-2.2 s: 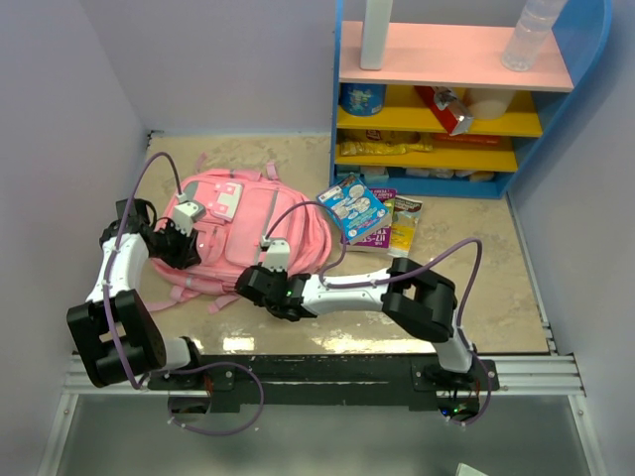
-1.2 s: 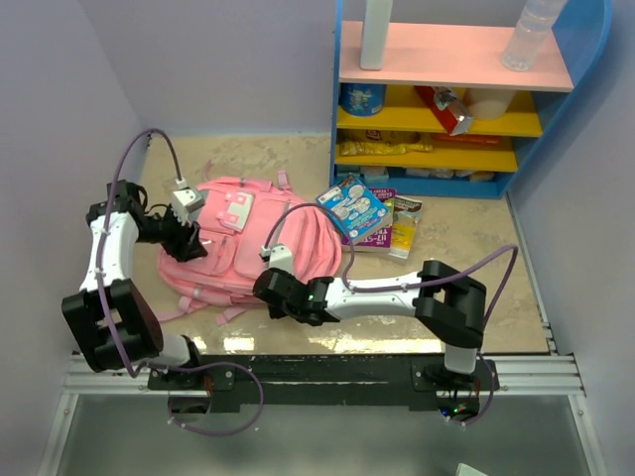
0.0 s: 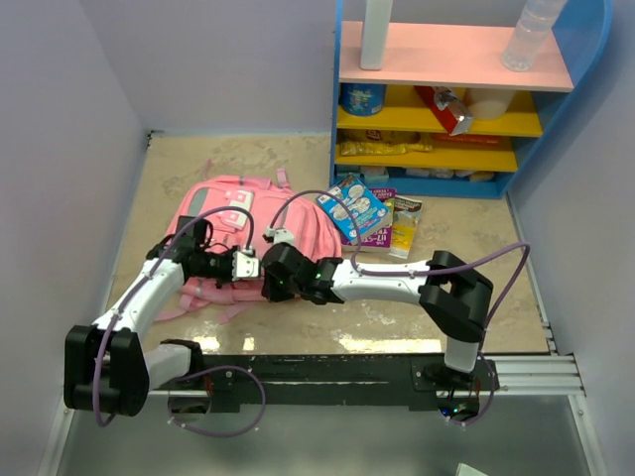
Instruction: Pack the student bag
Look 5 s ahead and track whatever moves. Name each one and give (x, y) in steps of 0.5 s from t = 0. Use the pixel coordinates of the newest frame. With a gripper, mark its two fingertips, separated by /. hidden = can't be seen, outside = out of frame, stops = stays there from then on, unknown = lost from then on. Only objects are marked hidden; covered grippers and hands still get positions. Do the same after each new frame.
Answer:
pink backpack: (254, 239) (256, 239) (242, 238) (224, 238) (239, 238) (250, 229) (254, 224) stops
robot's left gripper: (254, 274)/(254, 275) (257, 273)/(257, 274) (233, 268)/(233, 269) (221, 259)/(222, 269) (192, 272)/(198, 289) (173, 227)/(184, 237) (209, 245)/(212, 269) (239, 262)/(235, 281) (234, 268)/(231, 283) (240, 263)/(237, 279) (243, 270)/(243, 270)
robot's right gripper: (265, 291)/(265, 291) (284, 285)/(284, 285) (278, 272)/(278, 272) (276, 263)/(277, 262) (309, 261)/(309, 260) (266, 289)/(267, 289) (251, 293)/(251, 293) (253, 290)/(254, 290) (254, 290)/(255, 290) stops

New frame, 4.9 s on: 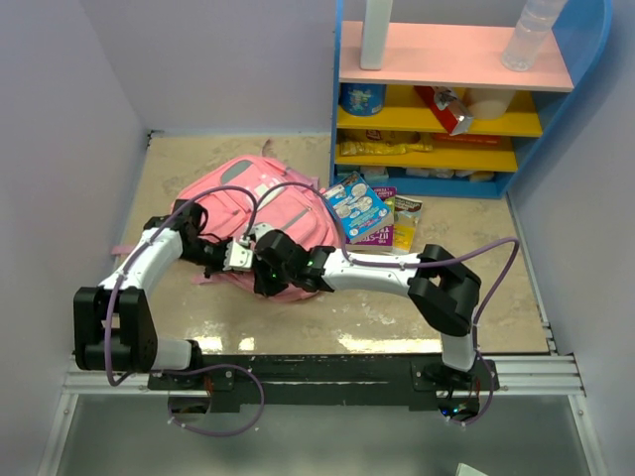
pink backpack: (256, 224) (254, 222) (250, 226) (246, 229) (250, 231) (257, 234) (258, 236) (262, 237) (263, 238) (261, 236) (255, 233)
robot's left gripper: (243, 270)/(243, 270) (244, 265)/(244, 266) (233, 271)/(233, 271) (217, 275)/(217, 275) (211, 253)/(210, 267) (244, 234)/(240, 267) (284, 249)/(278, 283) (290, 269)/(290, 271) (287, 268)/(287, 268) (282, 268)/(282, 269) (275, 265)/(275, 266)
robot's right gripper: (257, 290)/(257, 290) (284, 276)/(285, 275) (300, 263)/(300, 263) (312, 242)/(313, 242) (318, 248)/(319, 248) (301, 274)/(301, 274) (299, 277)/(299, 277) (303, 277)/(304, 277) (318, 265)/(318, 265) (322, 258)/(322, 258) (317, 246)/(317, 246)

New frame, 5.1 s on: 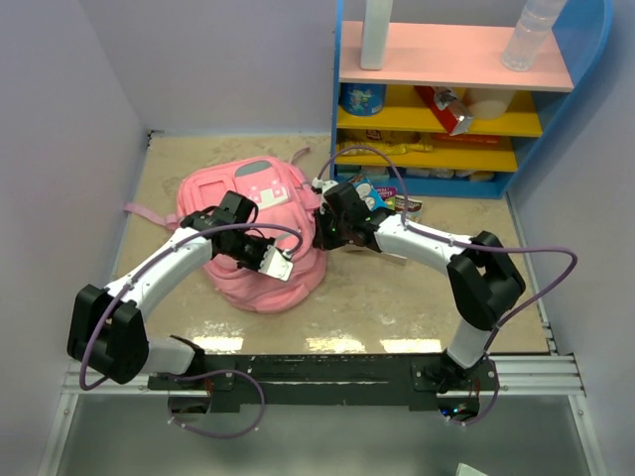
pink backpack: (254, 232) (256, 234) (254, 236) (257, 250) (257, 252) (245, 240) stops
robot's left gripper: (275, 267)/(274, 268) (276, 269)/(275, 270) (270, 271)/(270, 271) (256, 297)/(256, 298) (250, 290)/(250, 291) (241, 276)/(241, 277) (238, 271)/(238, 272) (238, 270)/(237, 271) (237, 270)/(237, 271) (238, 271)/(237, 271) (243, 263)/(243, 264)
robot's right gripper: (318, 242)/(318, 242) (320, 238)/(321, 238) (314, 229)/(314, 229) (313, 183)/(327, 179) (329, 190)/(338, 188) (327, 235)/(334, 232) (311, 251)/(321, 243) (311, 259)/(321, 249) (312, 250)/(319, 243) (317, 247)/(317, 247) (312, 258)/(313, 258)

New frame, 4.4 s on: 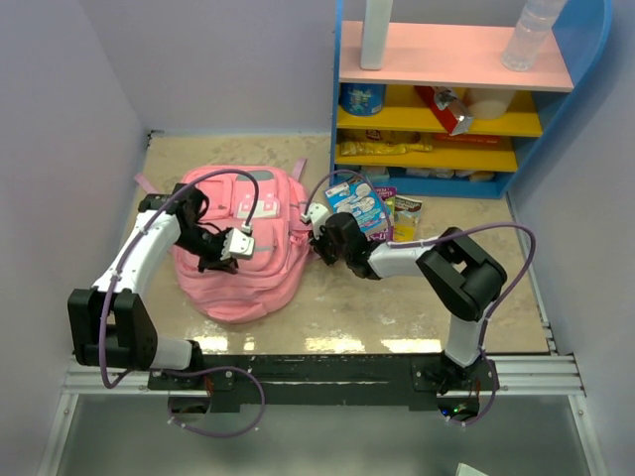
pink backpack: (242, 242) (243, 240) (245, 236) (249, 230) (252, 221) (251, 217) (254, 230) (255, 232) (255, 230) (247, 227) (242, 231)
robot's left gripper: (237, 270)/(237, 271) (242, 265)/(242, 266) (246, 257)/(246, 258) (254, 245)/(254, 245) (260, 243)/(260, 243) (248, 225)/(249, 226) (271, 220)/(276, 247) (249, 132)/(261, 160) (233, 145)/(248, 167) (184, 198)/(201, 216) (219, 169)/(228, 199)
robot's right gripper: (316, 248)/(316, 247) (313, 255)/(314, 254) (306, 273)/(307, 273) (279, 297)/(280, 296) (265, 299)/(266, 299) (256, 282)/(256, 282) (289, 301)/(290, 300) (305, 305)/(306, 305) (311, 290)/(311, 290) (322, 262)/(322, 261) (317, 260)/(318, 259)

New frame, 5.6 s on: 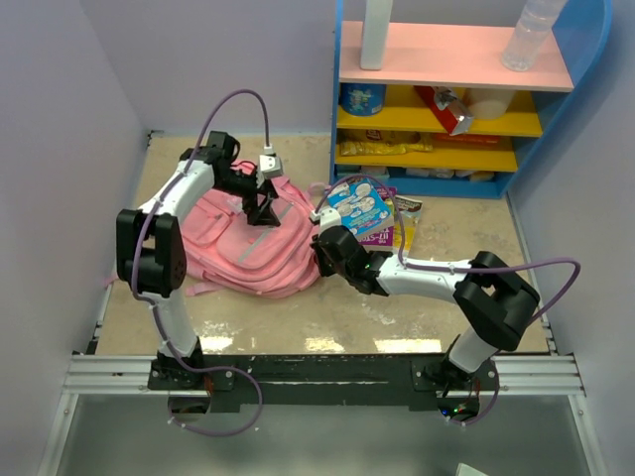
pink backpack: (241, 231) (240, 230) (239, 230) (238, 230) (235, 230) (234, 228) (230, 224) (226, 217) stops
robot's left gripper: (278, 197)/(281, 223) (296, 190)/(290, 218) (301, 201)/(294, 222) (300, 212)/(297, 220) (297, 217)/(297, 217) (288, 205)/(288, 205) (268, 183)/(268, 183) (220, 163)/(233, 186) (259, 224)/(258, 255) (259, 229)/(259, 262) (260, 222)/(261, 256)
robot's right gripper: (316, 258)/(316, 258) (313, 258)/(314, 258) (312, 260)/(313, 259) (312, 260)/(312, 260) (309, 263)/(309, 262) (295, 293)/(296, 293) (266, 296)/(267, 296) (305, 254)/(306, 253) stops

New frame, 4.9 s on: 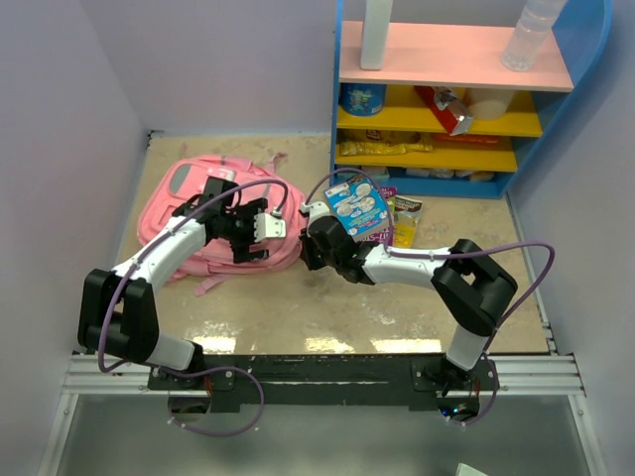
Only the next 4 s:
pink backpack: (223, 216) (226, 215) (228, 213) (230, 211) (231, 212) (233, 213) (236, 215) (232, 217) (227, 221)
robot's left gripper: (260, 222)/(261, 256) (262, 235)/(262, 243) (263, 232)/(263, 233) (267, 220)/(267, 221) (269, 215)/(270, 215) (273, 214)/(273, 215) (273, 214)/(273, 214) (245, 218)/(245, 219) (240, 228)/(241, 232)
robot's right gripper: (302, 256)/(303, 255) (301, 256)/(302, 256) (302, 255)/(303, 255) (297, 260)/(297, 260) (288, 270)/(289, 269) (257, 277)/(257, 277) (234, 279)/(234, 278) (268, 259)/(274, 255) (340, 205)/(360, 205)

